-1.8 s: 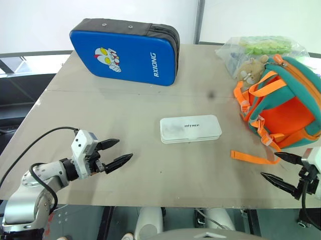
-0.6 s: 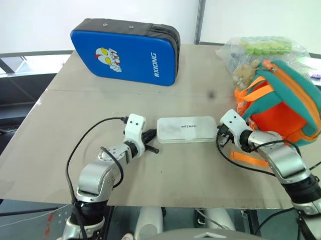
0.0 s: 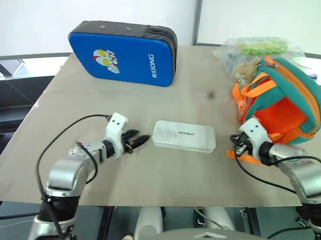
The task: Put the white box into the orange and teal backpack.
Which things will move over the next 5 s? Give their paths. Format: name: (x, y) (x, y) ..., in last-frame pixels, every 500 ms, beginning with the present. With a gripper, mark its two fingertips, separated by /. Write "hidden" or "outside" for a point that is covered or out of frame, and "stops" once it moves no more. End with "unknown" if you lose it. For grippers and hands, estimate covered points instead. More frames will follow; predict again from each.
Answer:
white plastic box: (184, 137) (184, 137) (184, 137) (181, 136) (179, 135) (180, 136) (174, 124) (170, 92) (150, 59) (155, 63) (174, 84)
orange and teal backpack: (280, 102) (280, 102) (280, 102) (280, 103) (281, 104) (281, 104) (280, 104) (273, 93) (247, 93) (237, 100) (241, 102)
tan plush hamster charm: (246, 73) (246, 73) (246, 73) (247, 73) (248, 75) (248, 76) (246, 74) (247, 64) (211, 70) (193, 89) (207, 106)
left gripper: (150, 136)/(139, 131) (143, 132)/(139, 133) (154, 131)/(146, 136) (163, 129)/(154, 137) (167, 129)/(160, 135) (167, 132)/(162, 135) (161, 121)/(157, 125) (158, 92)/(154, 97) (140, 62)/(137, 69) (143, 70)/(136, 73) (157, 91)/(148, 87)
right gripper: (229, 138)/(232, 136) (202, 129)/(204, 126) (212, 128)/(214, 125) (211, 133)/(213, 131) (207, 137)/(209, 134) (207, 137)/(209, 134) (237, 130)/(255, 119) (239, 100)/(248, 95) (222, 99)/(228, 97) (221, 110)/(226, 109) (237, 107)/(241, 104)

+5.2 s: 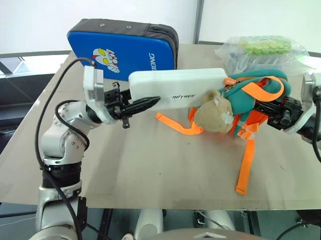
white plastic box: (178, 89) (172, 95) (200, 80) (198, 103) hidden hidden hidden hidden hidden hidden hidden
orange and teal backpack: (242, 101) (242, 98) (253, 106) (257, 120) (257, 109) (246, 97) (236, 104) (236, 99) (234, 97) (230, 91) (231, 91)
tan plush hamster charm: (214, 113) (213, 110) (206, 97) (200, 130) (198, 113) (193, 104) (193, 110) (195, 88) (193, 79) (166, 82) (161, 90)
left gripper: (160, 97)/(151, 90) (154, 104)/(146, 93) (186, 87)/(177, 79) (186, 111)/(181, 97) (224, 105)/(219, 94) (223, 94)/(217, 85) (220, 99)/(213, 88) (197, 106)/(188, 94) (201, 92)/(193, 89) (170, 90)/(166, 89) (164, 97)/(161, 97)
right gripper: (243, 102)/(246, 100) (249, 89)/(252, 88) (232, 101)/(237, 99) (225, 105)/(231, 101) (240, 82)/(246, 80) (245, 68)/(250, 67) (232, 97)/(236, 95) (234, 96)/(238, 94) (237, 96)/(241, 93) (261, 75)/(265, 73) (269, 78)/(273, 75)

